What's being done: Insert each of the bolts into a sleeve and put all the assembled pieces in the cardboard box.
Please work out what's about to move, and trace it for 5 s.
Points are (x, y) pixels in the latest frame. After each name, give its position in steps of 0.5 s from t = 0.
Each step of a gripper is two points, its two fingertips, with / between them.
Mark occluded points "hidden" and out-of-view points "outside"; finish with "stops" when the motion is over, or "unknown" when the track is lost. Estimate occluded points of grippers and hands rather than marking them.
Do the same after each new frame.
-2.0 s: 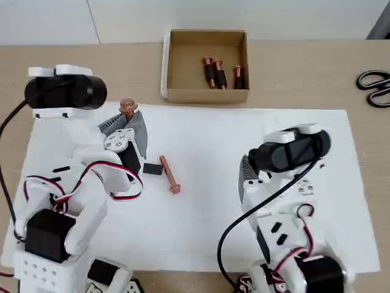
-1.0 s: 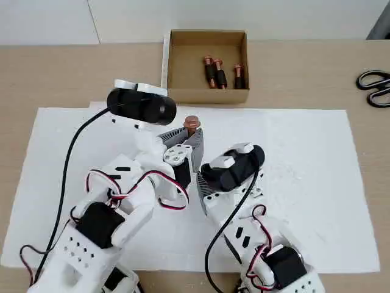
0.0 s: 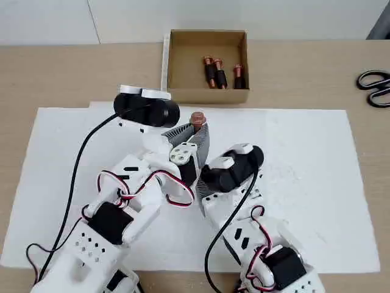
copper bolt: (197, 128) (197, 132) (202, 136) (204, 142) (205, 150) (204, 161) (206, 165) hidden (210, 169) (260, 126) (228, 38)
black sleeve: (206, 172) (205, 173) (206, 173) hidden hidden hidden hidden hidden (211, 173) (259, 131) (227, 42)
left gripper: (192, 124)/(206, 123) (192, 128)/(205, 128) (197, 132)/(211, 132) (199, 139)/(213, 139) (200, 147)/(214, 148) (198, 157)/(212, 160) (198, 159)/(217, 164) (193, 148)/(211, 153) (142, 128)/(160, 128) (63, 145)/(82, 142) (66, 151)/(84, 147)
right gripper: (198, 174)/(213, 169) (197, 175)/(212, 170) (198, 175)/(213, 170) (198, 175)/(213, 170) (198, 175)/(213, 170) (198, 175)/(213, 170) (200, 174)/(214, 169) (199, 174)/(213, 169) (202, 170)/(218, 167) (250, 124)/(266, 124) (219, 43)/(233, 40)

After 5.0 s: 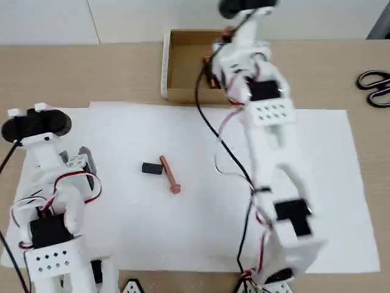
copper bolt: (228, 38) (203, 59) hidden hidden hidden (201, 76) stops
black sleeve: (227, 42) hidden hidden hidden hidden (202, 83) stops
left gripper: (66, 151)/(84, 147) (65, 151)/(84, 147) (65, 151)/(83, 147) (73, 151)/(91, 148) (37, 175)/(50, 172) (0, 198)/(7, 197) (0, 199)/(7, 198) (0, 199)/(7, 198) (0, 200)/(7, 198) (0, 195)/(10, 196) (8, 181)/(23, 183)
right gripper: (219, 43)/(233, 40) (197, 63)/(211, 61) (192, 67)/(212, 63) (177, 79)/(200, 74) (157, 128)/(178, 117) (142, 173)/(160, 157) (144, 174)/(161, 159) (146, 175)/(161, 160) (148, 177)/(160, 164) (151, 175)/(160, 164) (152, 163)/(162, 152)

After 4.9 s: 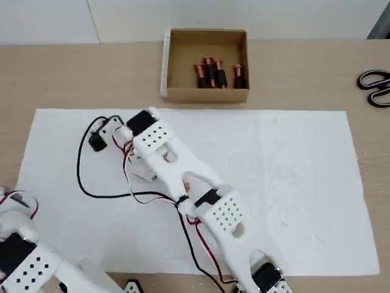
copper bolt: (176, 175) (176, 175) (176, 175) (176, 175) (176, 175) (176, 175) (177, 175) (180, 171) (184, 148) (176, 137) (159, 142)
left gripper: (0, 189)/(15, 193) (43, 155)/(64, 153) (107, 141)/(136, 153) (126, 147)/(146, 156) (149, 153)/(158, 167) (164, 158)/(167, 175) (172, 163)/(173, 178) (179, 165)/(177, 175) (182, 144)/(185, 153) (172, 132)/(180, 138) (155, 134)/(165, 136)
right gripper: (152, 172)/(161, 161) (165, 128)/(177, 120) (233, 89)/(247, 85) (294, 99)/(308, 100) (324, 107)/(338, 109) (338, 111)/(352, 114) (344, 114)/(358, 117) (344, 114)/(358, 117) (344, 114)/(358, 117) (322, 113)/(337, 115) (286, 113)/(300, 113)

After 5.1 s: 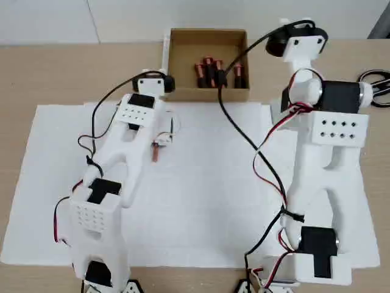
copper bolt: (156, 143) (156, 143) (156, 143) (157, 142) (157, 142) (157, 142) (157, 142) (157, 142) (157, 142) (157, 142) (133, 127)
left gripper: (152, 134)/(162, 136) (151, 135)/(162, 136) (151, 134)/(163, 135) (151, 133)/(164, 134) (145, 129)/(161, 129) (144, 126)/(160, 127) (146, 127)/(162, 127) (149, 130)/(163, 130) (150, 131)/(163, 132) (152, 131)/(163, 132) (128, 116)/(138, 116)
right gripper: (278, 113)/(293, 112) (262, 116)/(277, 114) (260, 116)/(275, 114) (260, 116)/(275, 114) (260, 116)/(275, 114) (260, 116)/(275, 114) (260, 116)/(275, 114) (260, 116)/(275, 114) (260, 116)/(275, 114) (260, 116)/(275, 114) (269, 110)/(285, 108)

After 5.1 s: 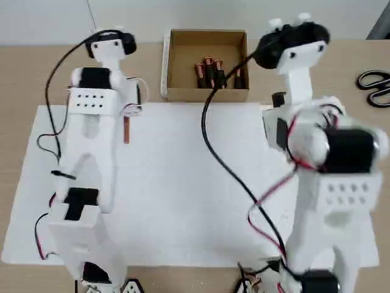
copper bolt: (127, 123) (117, 142) (119, 131) (144, 102) (138, 68) (117, 54) (144, 82) (175, 121) (179, 123) (186, 127) (194, 132)
black sleeve: (279, 102) hidden hidden hidden (219, 160) (217, 161) (215, 159) (213, 161) (207, 163) (207, 166) (207, 169)
left gripper: (122, 112)/(132, 112) (112, 130)/(122, 131) (114, 120)/(124, 120) (138, 87)/(150, 87) (130, 56)/(145, 56) (108, 51)/(125, 50) (139, 79)/(152, 78) (169, 116)/(182, 116) (174, 120)/(186, 119) (181, 124)/(193, 124) (188, 128)/(201, 128)
right gripper: (271, 109)/(288, 106) (285, 134)/(305, 130) (275, 148)/(292, 147) (235, 157)/(251, 155) (211, 164)/(226, 161) (209, 165)/(224, 162) (207, 163)/(222, 160) (204, 164)/(220, 161) (199, 167)/(214, 163) (199, 169)/(214, 166) (199, 172)/(213, 168)

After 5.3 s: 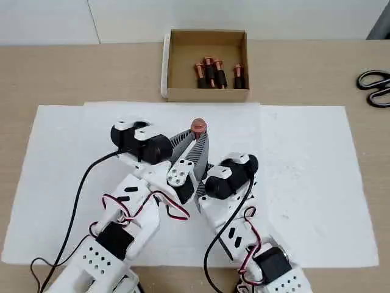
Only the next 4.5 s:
copper bolt: (198, 134) (198, 134) (194, 132) (194, 134) (195, 139) (195, 145) (195, 152) (196, 159) (198, 166) (207, 164)
black sleeve: (207, 170) (207, 170) (203, 167) (200, 172) (200, 173) (200, 173) (200, 173) (199, 173) (199, 173) (207, 169)
left gripper: (193, 130)/(205, 131) (193, 130)/(205, 131) (188, 128)/(202, 129) (188, 131)/(201, 131) (190, 134)/(202, 136) (189, 140)/(202, 142) (183, 143)/(200, 144) (174, 142)/(199, 144) (165, 142)/(197, 144) (126, 132)/(160, 126)
right gripper: (199, 174)/(213, 170) (199, 174)/(213, 170) (196, 172)/(210, 167) (193, 175)/(207, 171) (192, 176)/(206, 171) (191, 176)/(206, 172) (191, 176)/(206, 172) (191, 175)/(206, 172) (191, 175)/(206, 172) (199, 170)/(214, 167)

